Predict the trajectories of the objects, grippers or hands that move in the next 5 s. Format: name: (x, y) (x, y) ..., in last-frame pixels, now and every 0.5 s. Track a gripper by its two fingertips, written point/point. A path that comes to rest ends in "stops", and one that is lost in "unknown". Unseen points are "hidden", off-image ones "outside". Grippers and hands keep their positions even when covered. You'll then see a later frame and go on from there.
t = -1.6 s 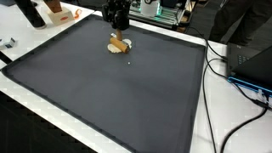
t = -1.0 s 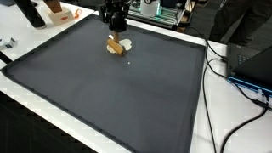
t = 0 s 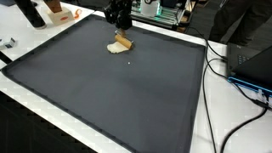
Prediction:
wooden dough roller: (123, 39) (126, 37) (129, 36) (127, 33) (125, 26) (122, 16) (120, 8) (119, 7) (115, 6) (105, 10) (98, 15)
gripper: (118, 29)/(125, 25) (122, 28)/(128, 23) (123, 28)/(129, 23) (121, 26)/(127, 21) (114, 13)/(122, 8) outside outside outside outside outside outside

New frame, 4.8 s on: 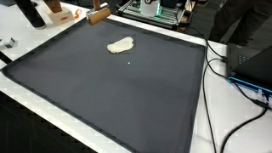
wooden dough roller: (98, 14) (98, 17) (98, 21) (98, 24) (101, 27) (101, 29) (102, 31) (103, 35) (106, 35) (113, 31) (123, 28)
gripper: outside outside/(98, 4) (94, 3)/(99, 12) (97, 8)/(102, 18) (101, 13)/(105, 22) (102, 15)/(106, 24) (102, 17)/(107, 26) (102, 21)/(107, 29) (102, 20)/(109, 27) (105, 14)/(113, 20) (111, 9)/(120, 11)

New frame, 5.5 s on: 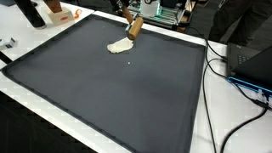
wooden dough roller: (133, 26) (137, 28) (138, 30) (139, 32) (139, 35) (138, 35) (136, 35) (129, 30) (122, 25) (113, 19) (108, 14)
gripper: (118, 9)/(127, 7) (121, 14)/(129, 10) (122, 19)/(129, 14) (123, 23)/(130, 19) (123, 26)/(130, 22) (123, 27)/(129, 23) (122, 27)/(127, 23) (117, 24)/(122, 21) (109, 14)/(115, 12) outside outside

